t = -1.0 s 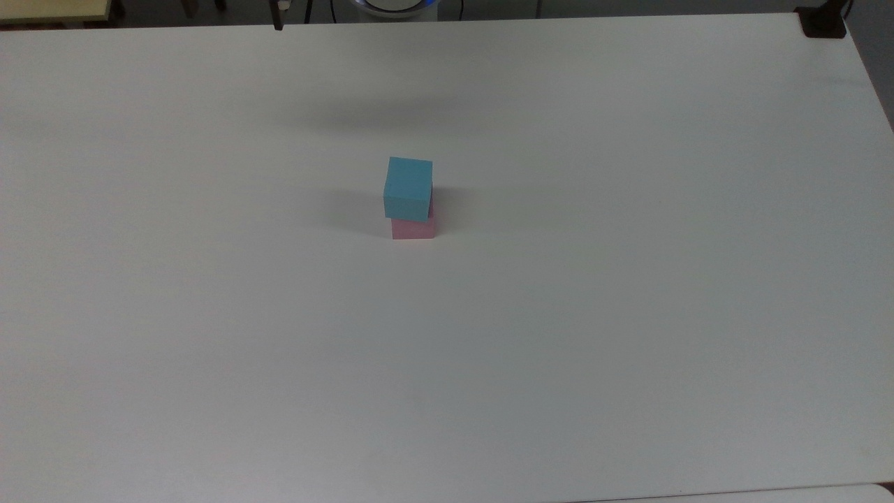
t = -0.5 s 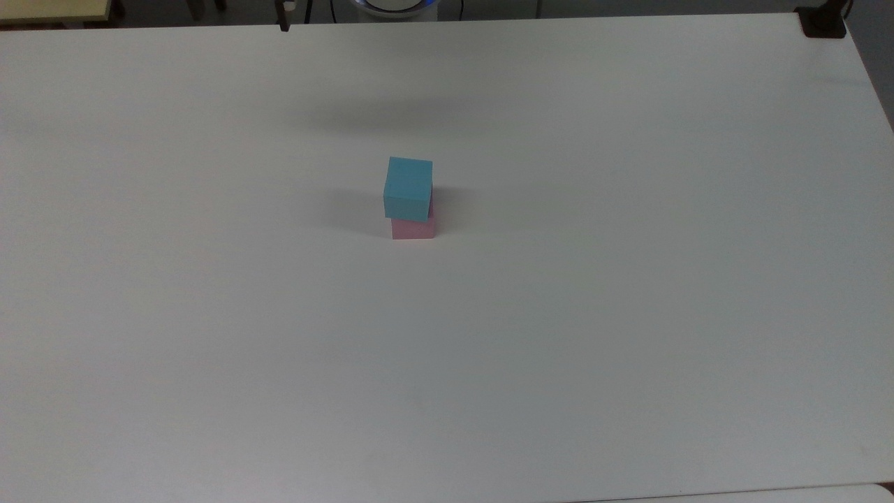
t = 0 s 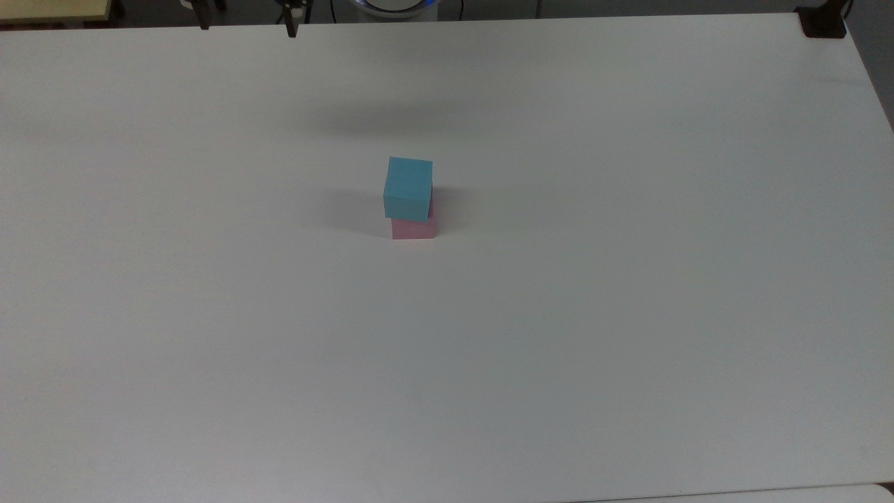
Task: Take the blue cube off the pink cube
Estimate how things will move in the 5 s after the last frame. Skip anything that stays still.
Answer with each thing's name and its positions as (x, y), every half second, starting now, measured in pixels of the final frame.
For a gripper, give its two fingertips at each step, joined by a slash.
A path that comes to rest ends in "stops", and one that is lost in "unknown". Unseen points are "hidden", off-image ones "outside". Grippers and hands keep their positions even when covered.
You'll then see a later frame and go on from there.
blue cube: (408, 189) (408, 189) (408, 189) (408, 189) (408, 187) (410, 176) (394, 101) (394, 91) (418, 126) (421, 135) (420, 136)
black robot gripper: (205, 28)/(292, 36) (283, 78)/(364, 83) (334, 132)/(409, 137) (364, 164)/(433, 171) (379, 180)/(440, 185) (388, 170)/(436, 174) (370, 97)/(417, 98) (373, 90)/(416, 88) (397, 126)/(440, 121) (397, 134)/(456, 131) (373, 114)/(441, 117)

